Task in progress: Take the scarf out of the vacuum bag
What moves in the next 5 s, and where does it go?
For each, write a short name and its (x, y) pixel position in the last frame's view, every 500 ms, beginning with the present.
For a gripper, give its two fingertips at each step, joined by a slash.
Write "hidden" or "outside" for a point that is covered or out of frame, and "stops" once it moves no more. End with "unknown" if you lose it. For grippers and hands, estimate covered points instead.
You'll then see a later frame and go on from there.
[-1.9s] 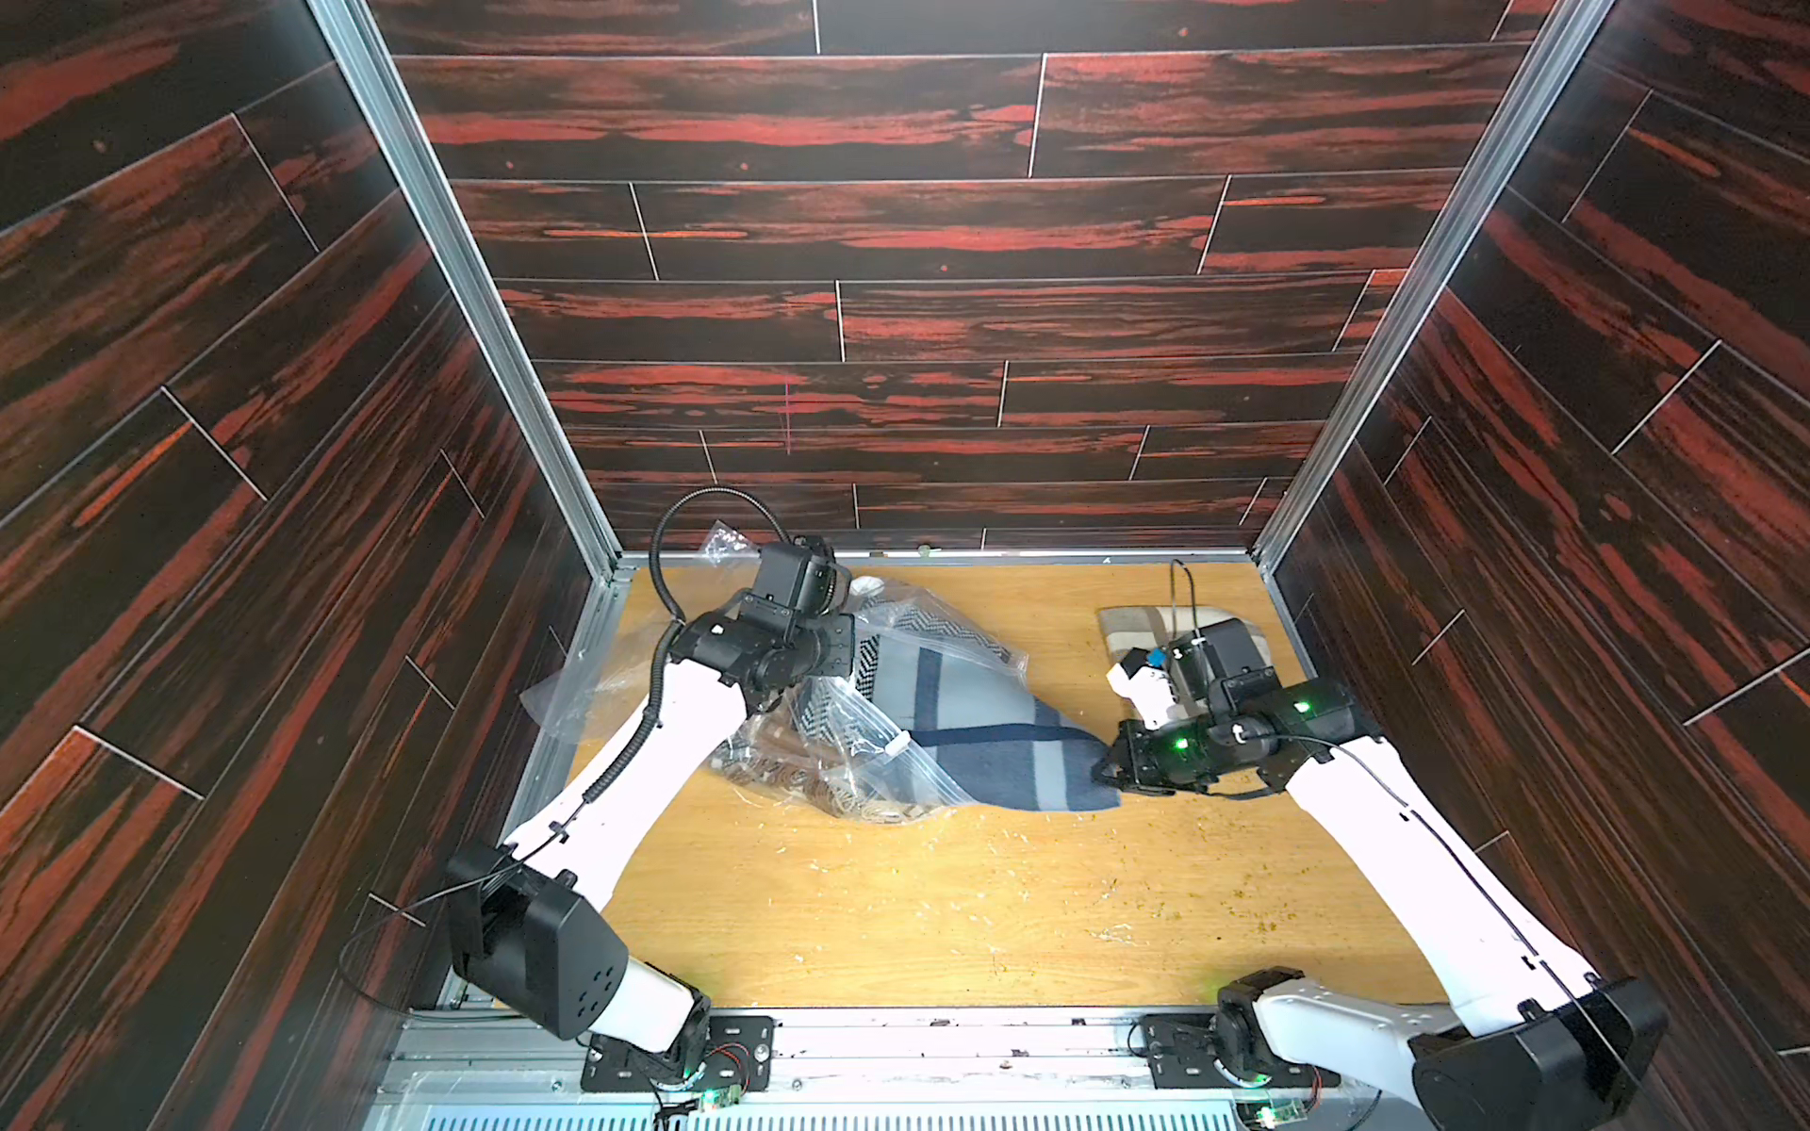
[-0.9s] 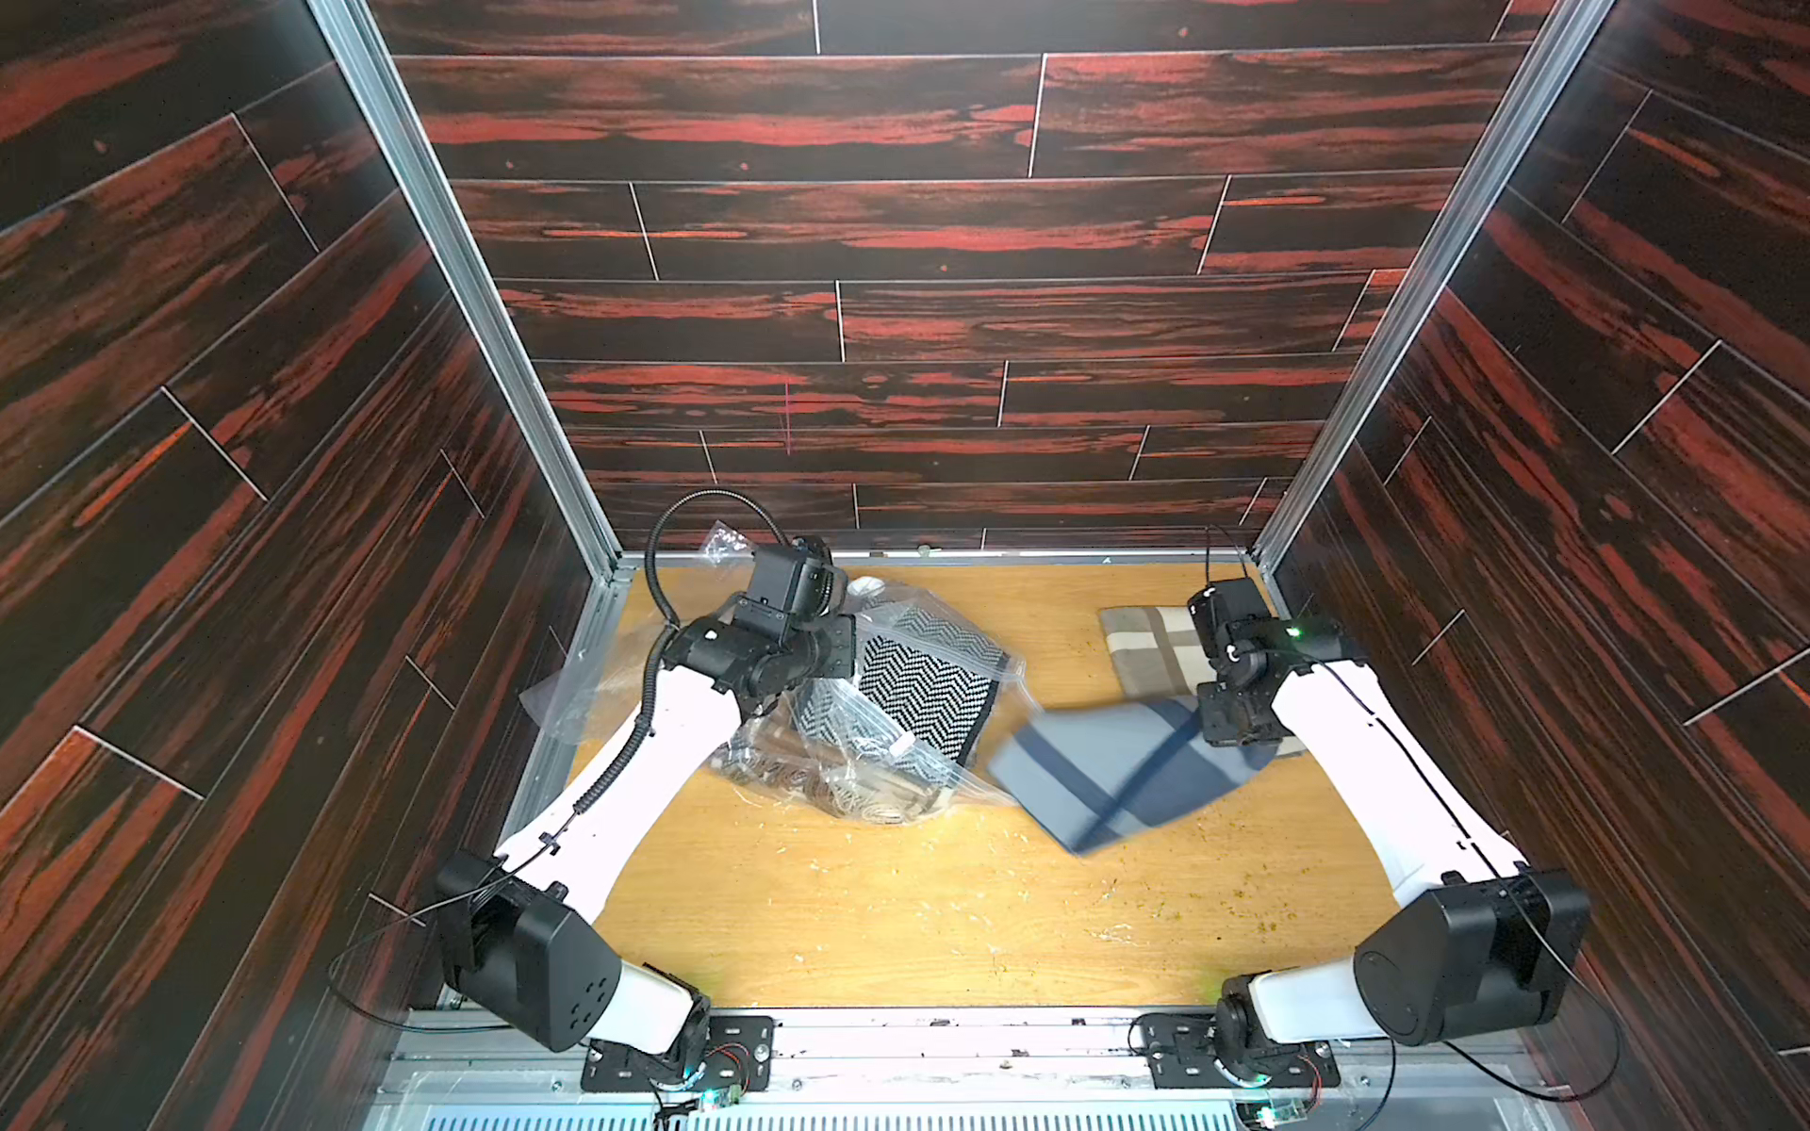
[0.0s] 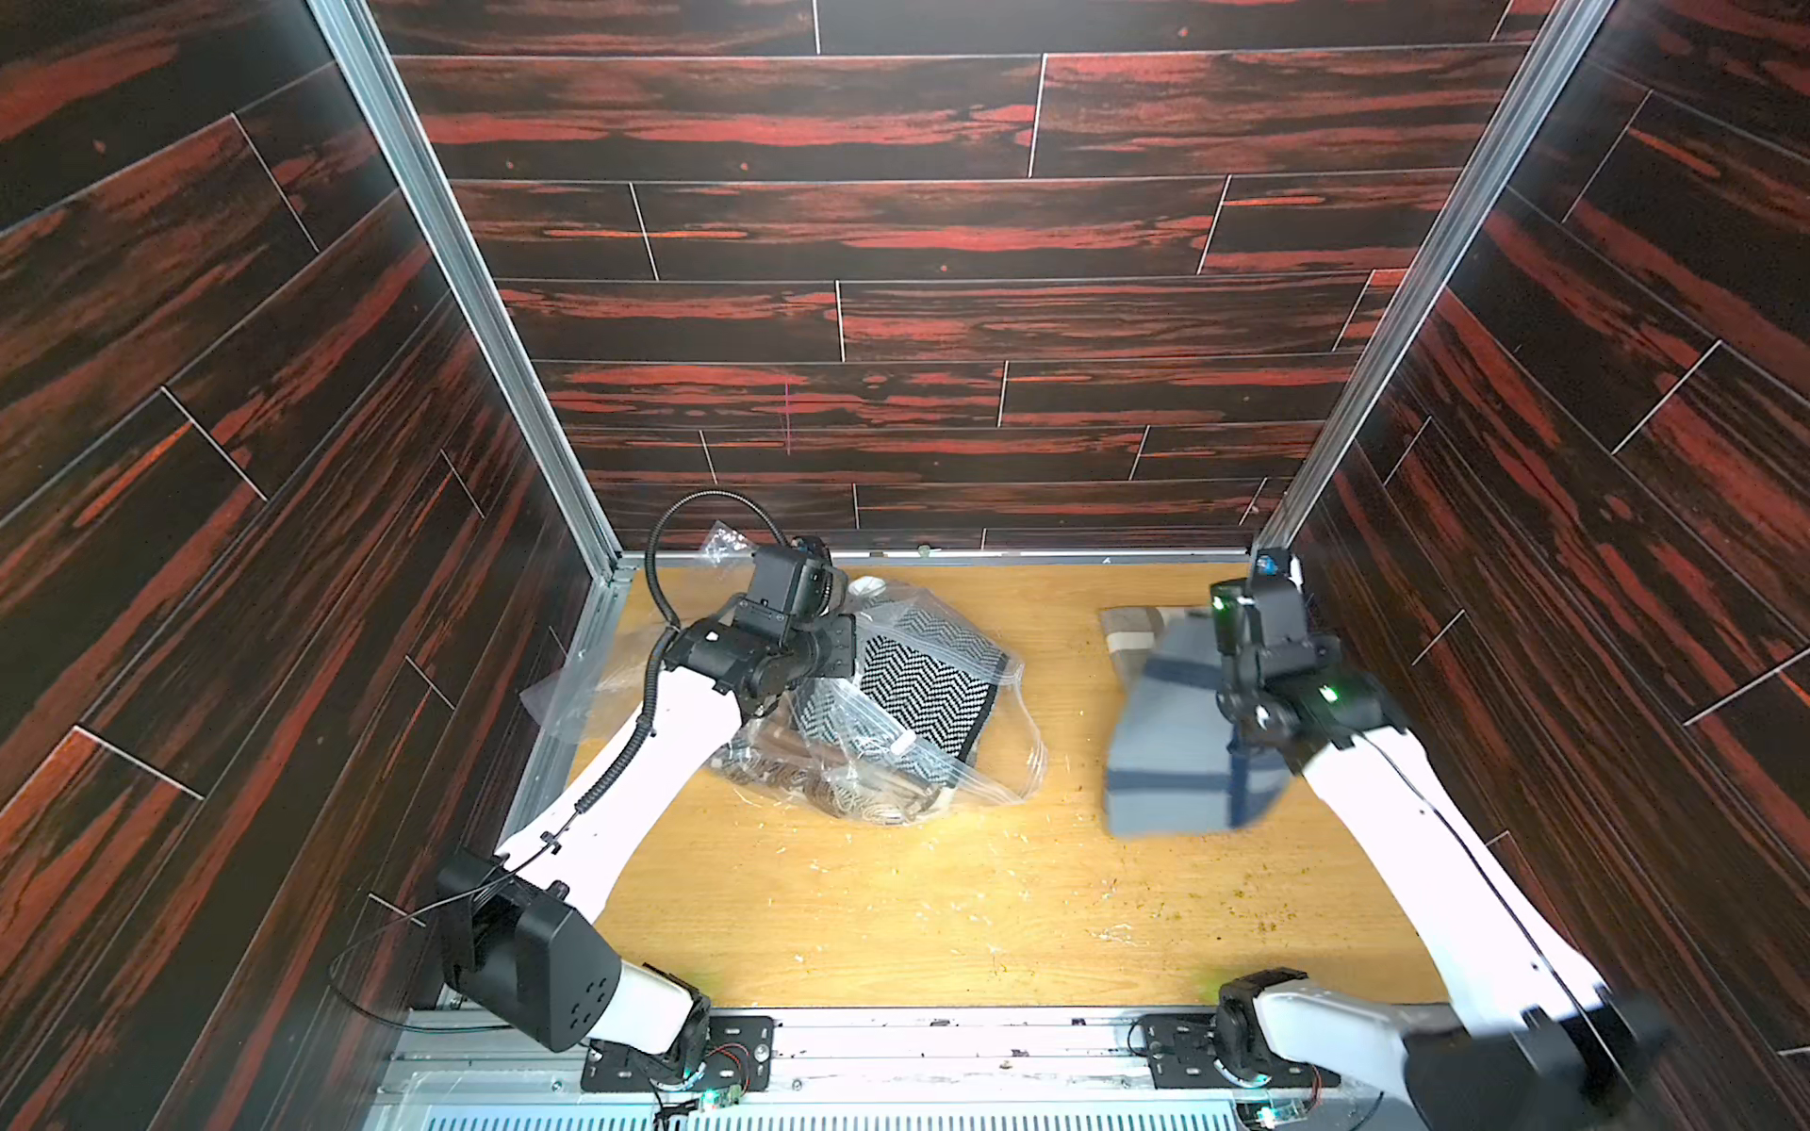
blue and grey plaid scarf: (1191, 741) (1224, 721) (1208, 714) (1210, 697) (1210, 664) (1210, 631) stops
robot's left gripper: (837, 638)/(838, 638) (836, 640)/(838, 640) (834, 640)/(836, 640) (832, 641)/(834, 641) (829, 640)/(831, 640) (829, 640)/(831, 640) (829, 640)/(831, 640) (833, 642)/(835, 642) (854, 648)/(856, 648) (910, 673)/(912, 673) (923, 700)/(924, 701)
robot's right gripper: (1301, 646)/(1305, 646) (1285, 613)/(1289, 613) (1282, 599)/(1285, 599) (1277, 585)/(1281, 585) (1253, 541)/(1256, 541) (1242, 536)/(1290, 536) (1244, 527)/(1318, 536) (1156, 597)/(1216, 615) (1067, 661)/(1113, 682) (1020, 735)/(1047, 747) (981, 741)/(1003, 752)

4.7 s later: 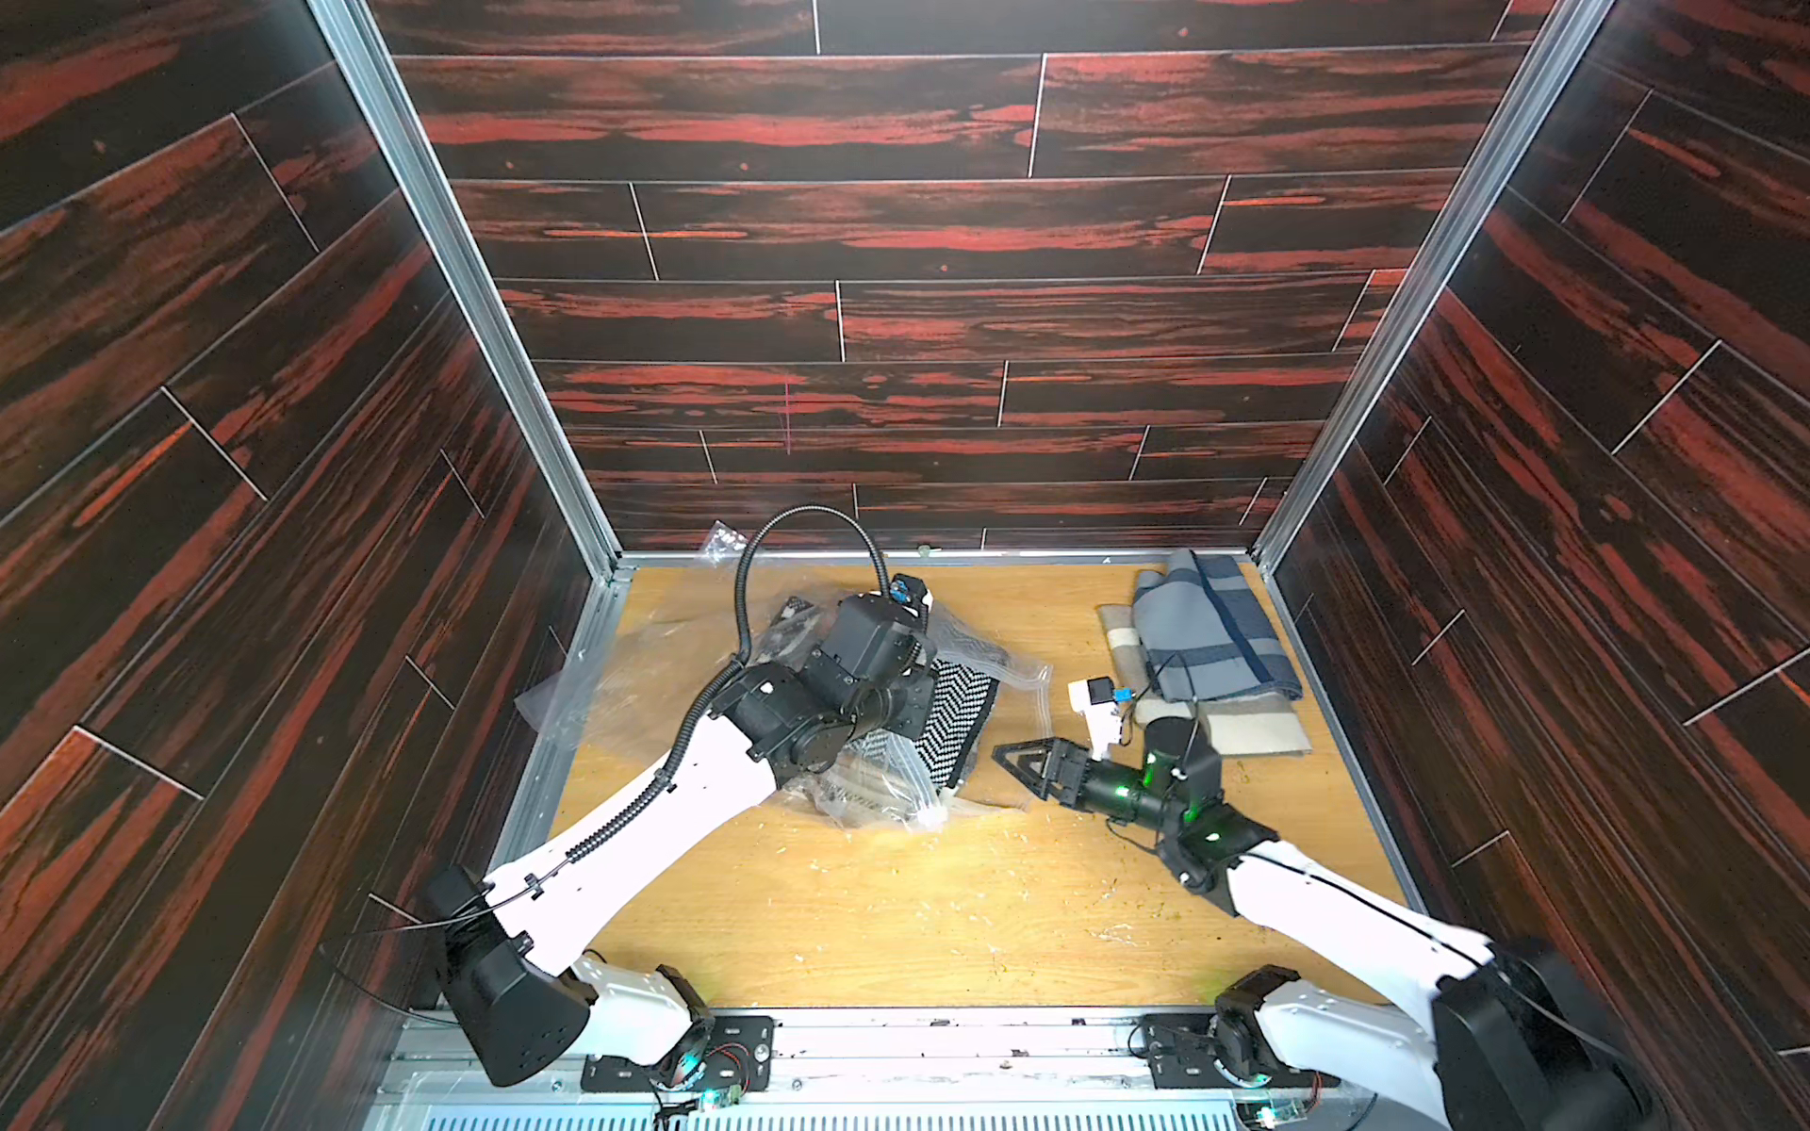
robot's left gripper: (918, 680)/(919, 681) (937, 706)/(939, 707) (965, 711)/(966, 711) (966, 709)/(967, 710) (964, 713)/(965, 714) (966, 725)/(968, 726) (959, 717)/(960, 718) (959, 733)/(960, 734) stops
robot's right gripper: (994, 753)/(1017, 762) (978, 736)/(1001, 748) (976, 698)/(995, 708) (967, 701)/(982, 713) (952, 699)/(967, 711) (940, 708)/(951, 717) (933, 727)/(943, 734) (943, 746)/(960, 760) (942, 747)/(959, 763) (936, 740)/(948, 754) (931, 742)/(942, 754)

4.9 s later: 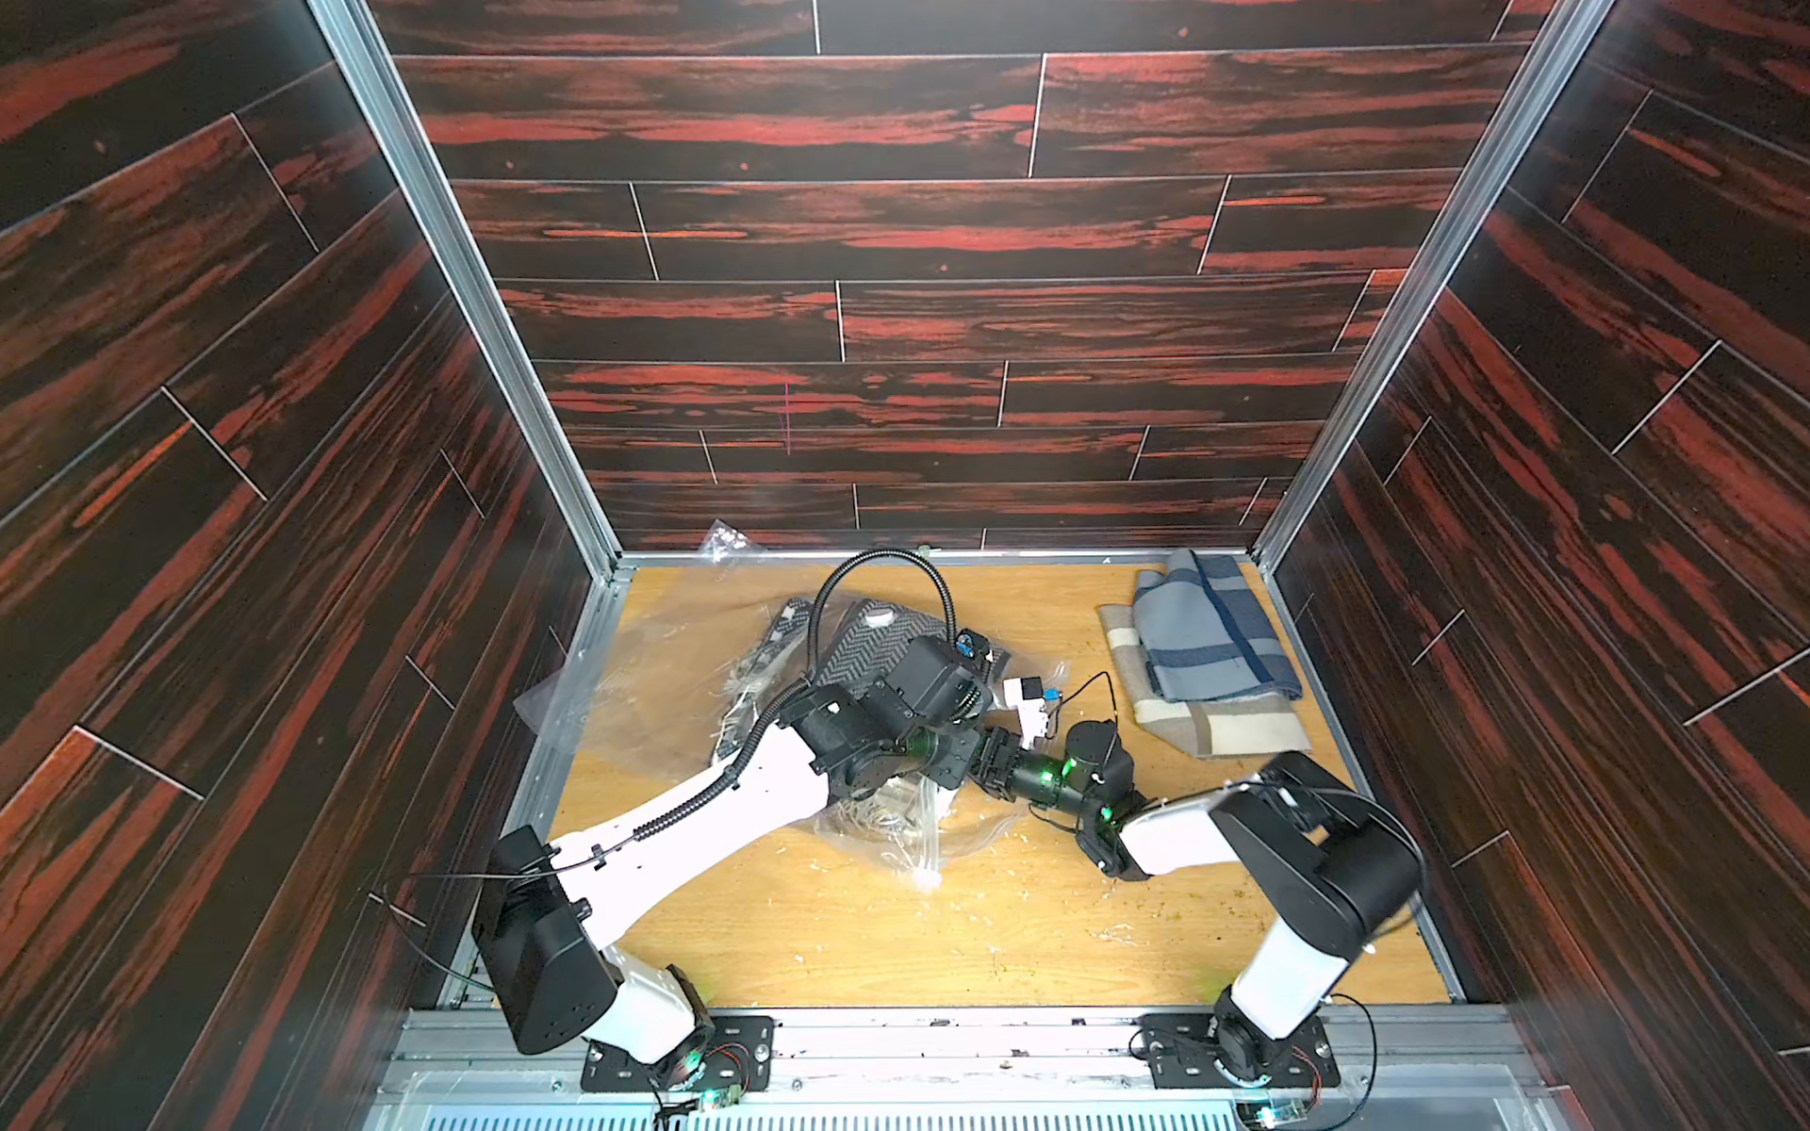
black and white zigzag scarf: (905, 690) (905, 690) (905, 690) (903, 690) (902, 689) (899, 687) (902, 684) (919, 693) (942, 703) (964, 713) (987, 724)
robot's left gripper: (961, 737)/(962, 738) (961, 737)/(962, 738) (960, 736)/(962, 737) (958, 735)/(960, 736) (955, 732)/(956, 733) (955, 724)/(956, 725) (948, 707)/(949, 708) (937, 666)/(938, 666) (925, 659)/(926, 659) stops
robot's right gripper: (934, 740)/(944, 752) (915, 756)/(929, 768) (912, 763)/(927, 776) (912, 759)/(928, 774) (920, 727)/(933, 748) (921, 718)/(924, 724) (932, 719)/(933, 722) (946, 724)/(948, 726) (967, 743)/(970, 744) (1013, 760)/(1017, 761) (1050, 767)/(1054, 768)

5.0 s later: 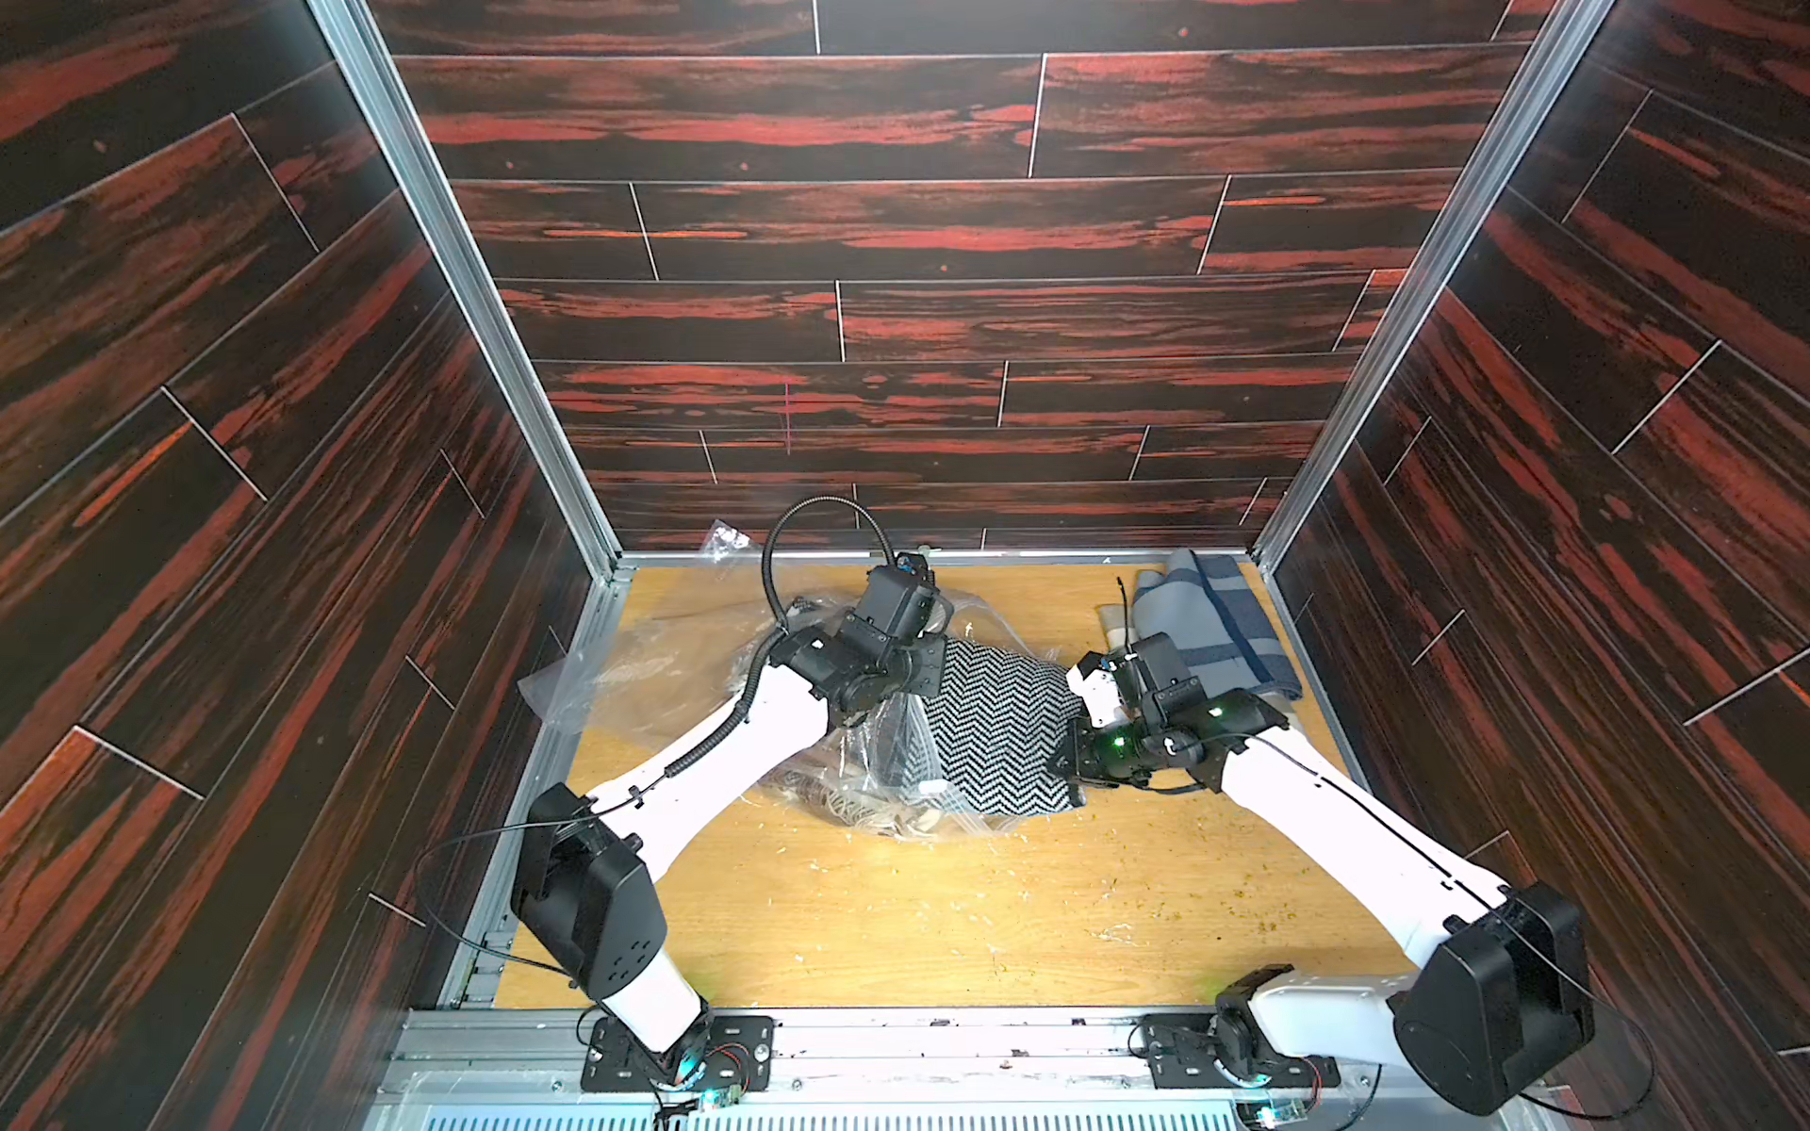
black and white zigzag scarf: (987, 724) (1029, 740) (1066, 751) (1089, 751) (1105, 736) (1137, 698) (1157, 667) (1171, 628) (1196, 633) (1200, 647) (1204, 655)
robot's right gripper: (1050, 767)/(1054, 768) (1098, 775)/(1102, 775) (1143, 771)/(1148, 771) (1172, 762)/(1177, 761) (1179, 715)/(1184, 714) (1204, 671)/(1209, 670) (1216, 636)/(1221, 636) (1223, 605)/(1228, 605) (1268, 622)/(1272, 623) (1268, 663)/(1273, 667) (1246, 636)/(1301, 676)

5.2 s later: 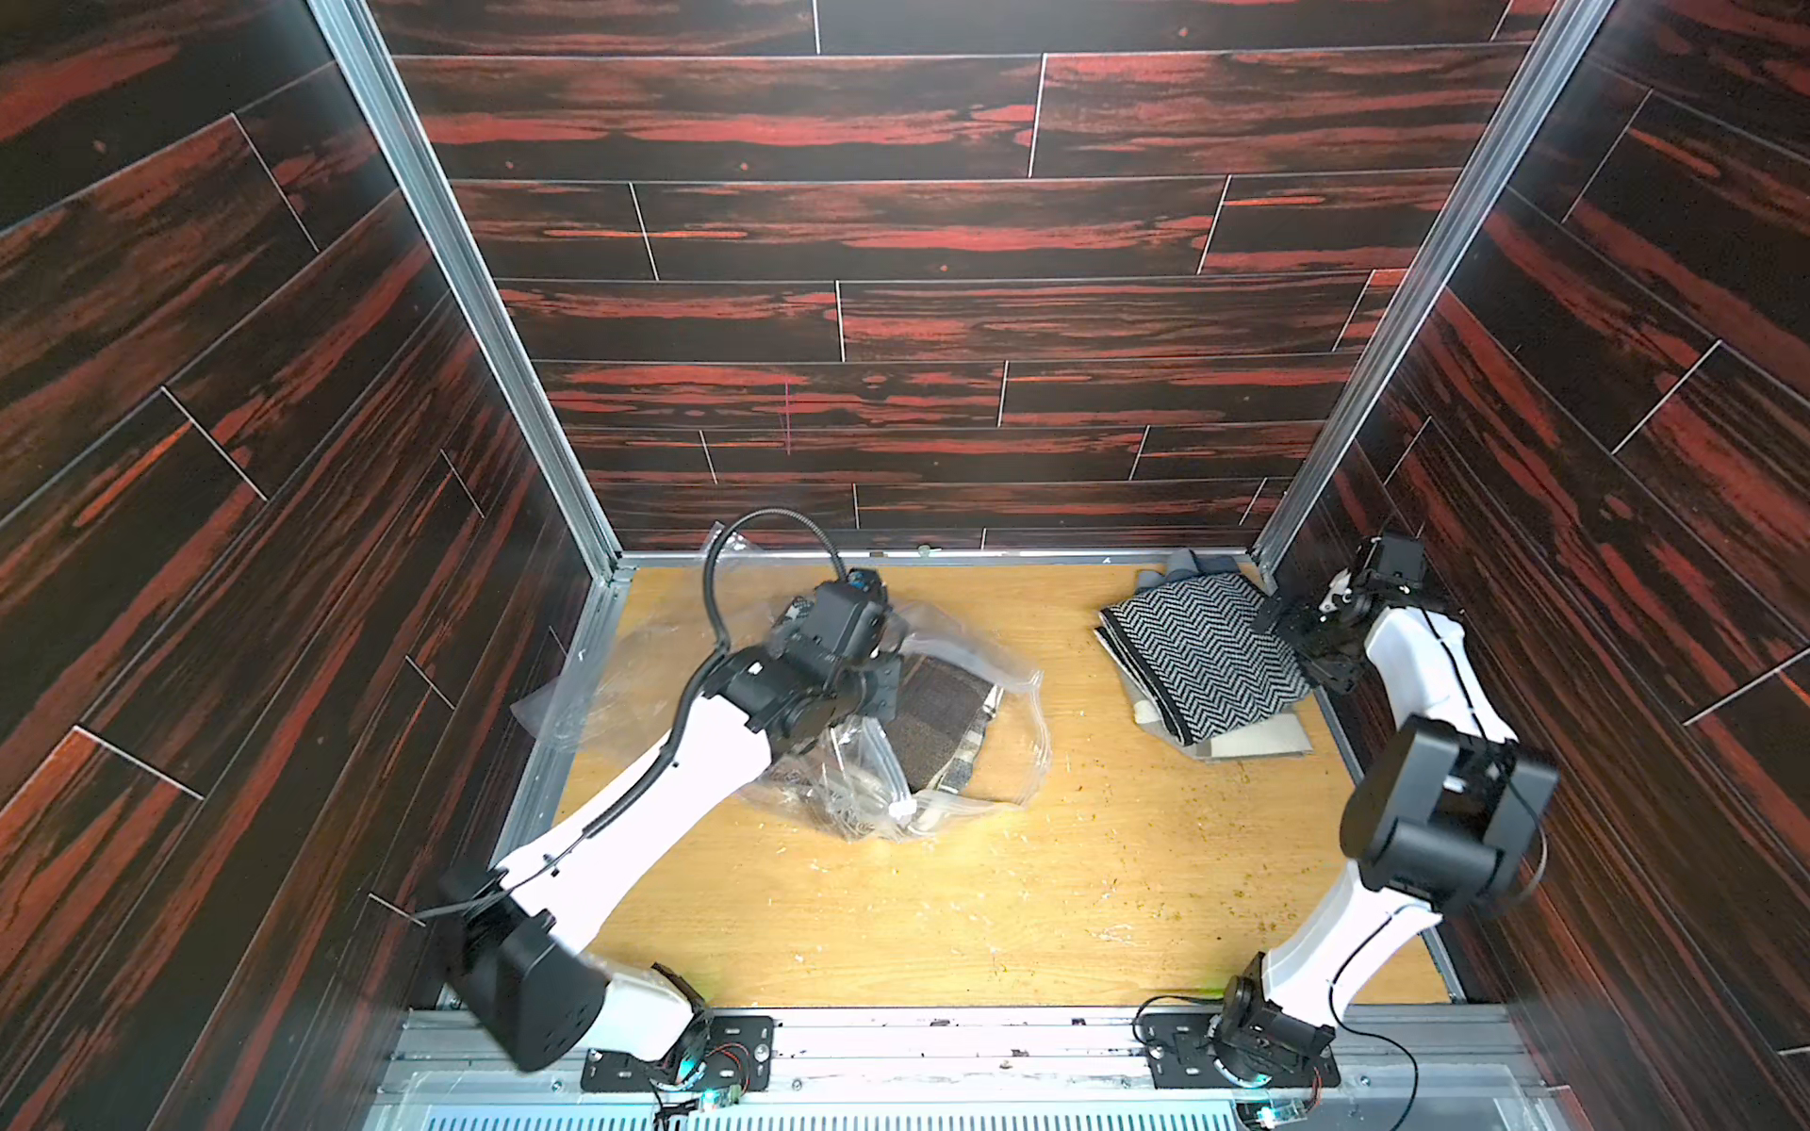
robot's left gripper: (880, 674)/(882, 674) (859, 721)/(861, 721) (872, 720)/(873, 721) (901, 734)/(902, 735) (936, 758)/(938, 759) (926, 751)/(928, 752) (926, 752)/(927, 753) (924, 750)/(926, 750) (927, 762)/(928, 762) (918, 776)/(919, 776) (913, 772)/(915, 773)
robot's right gripper: (1255, 623)/(1311, 665) (1213, 608)/(1271, 644) (1107, 651)/(1143, 678) (1010, 774)/(1030, 794) (970, 750)/(978, 769) (962, 748)/(965, 767) (951, 748)/(957, 766) (933, 744)/(942, 763) (929, 753)/(941, 773) (920, 752)/(932, 770) (916, 747)/(926, 765)

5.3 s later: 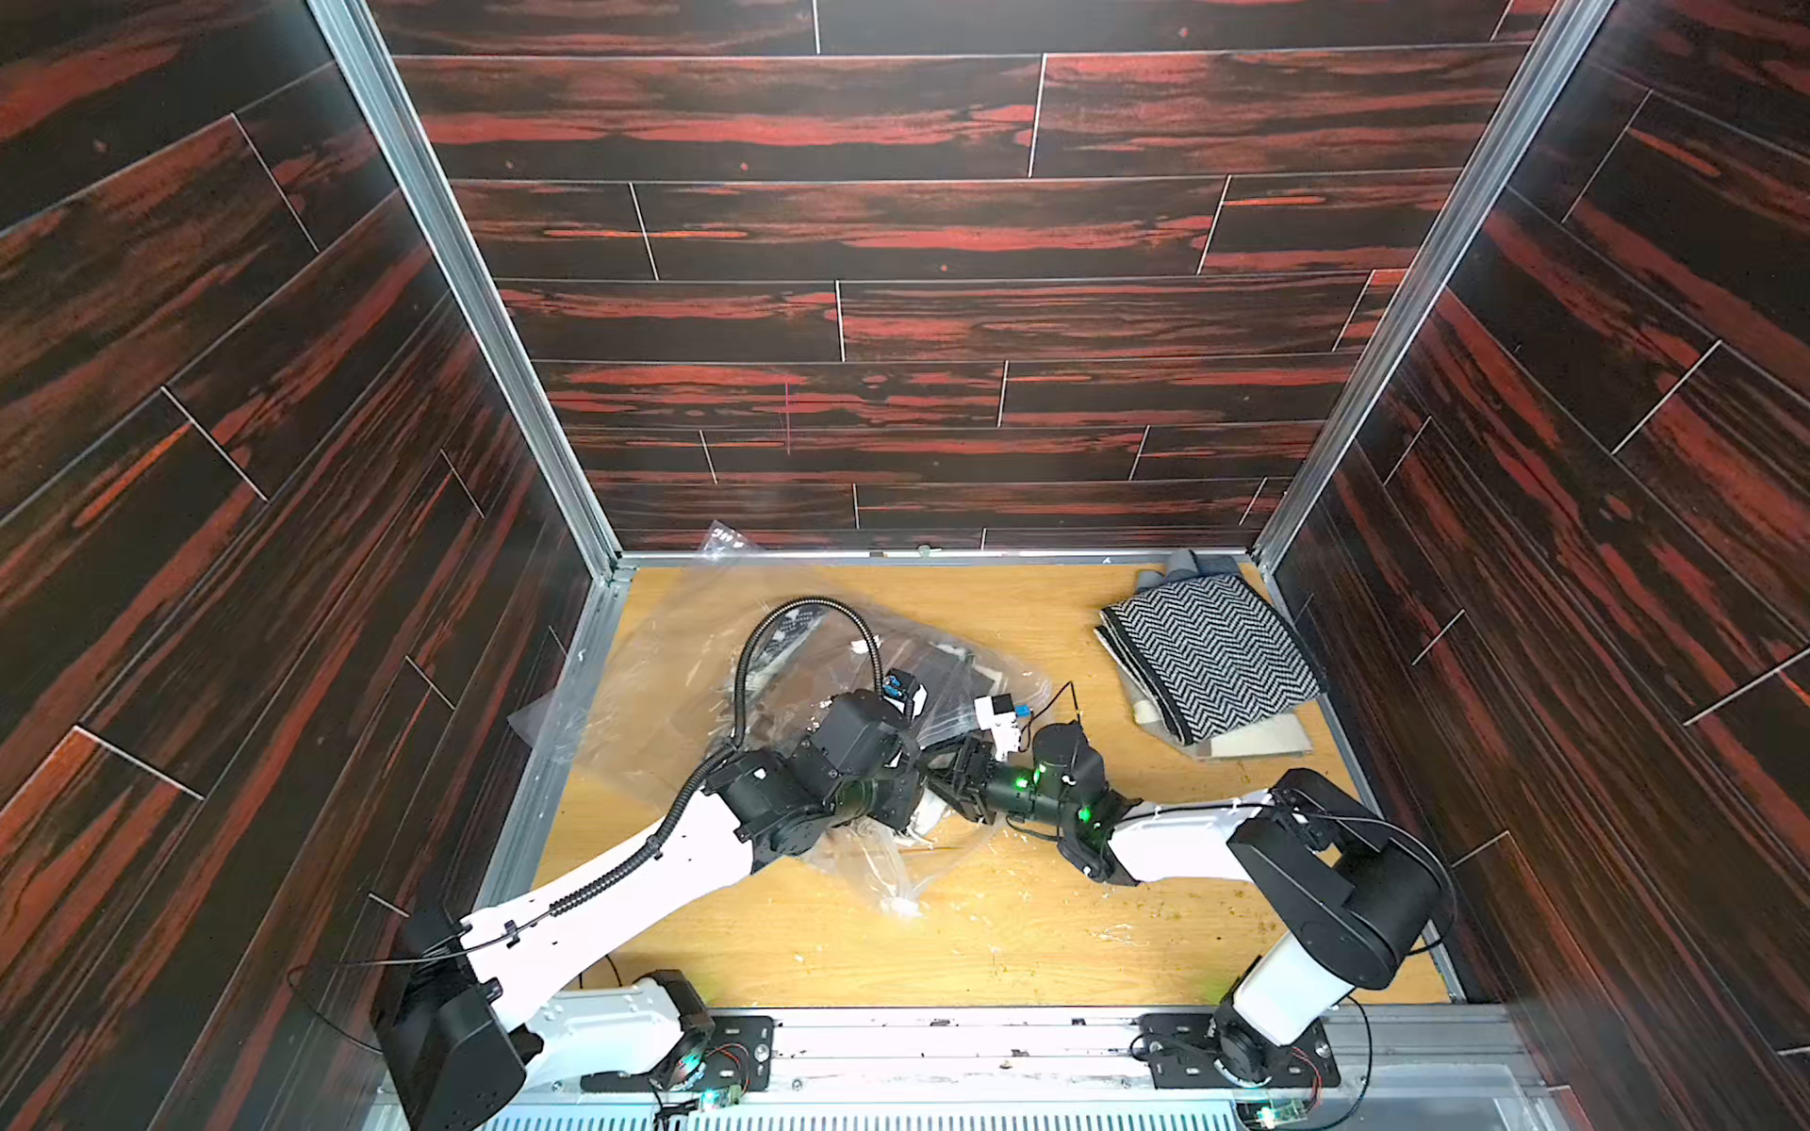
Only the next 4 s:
brown striped scarf: (885, 713) (885, 713) (883, 708) (882, 707) (884, 707) (894, 707) (918, 707) (950, 712) (976, 718)
robot's left gripper: (912, 771)/(913, 772) (908, 767)/(910, 768) (904, 765)/(906, 766) (900, 762)/(901, 763) (908, 753)/(910, 753) (903, 712)/(905, 713) (889, 703)/(890, 703) (880, 693)/(881, 693) (878, 682)/(879, 682)
robot's right gripper: (908, 760)/(919, 778) (900, 777)/(910, 793) (893, 760)/(896, 763) (897, 765)/(898, 767) (907, 769)/(909, 769) (913, 769)/(915, 769) (950, 764)/(952, 765) (1003, 763)/(1005, 763) (1080, 756)/(1082, 756)

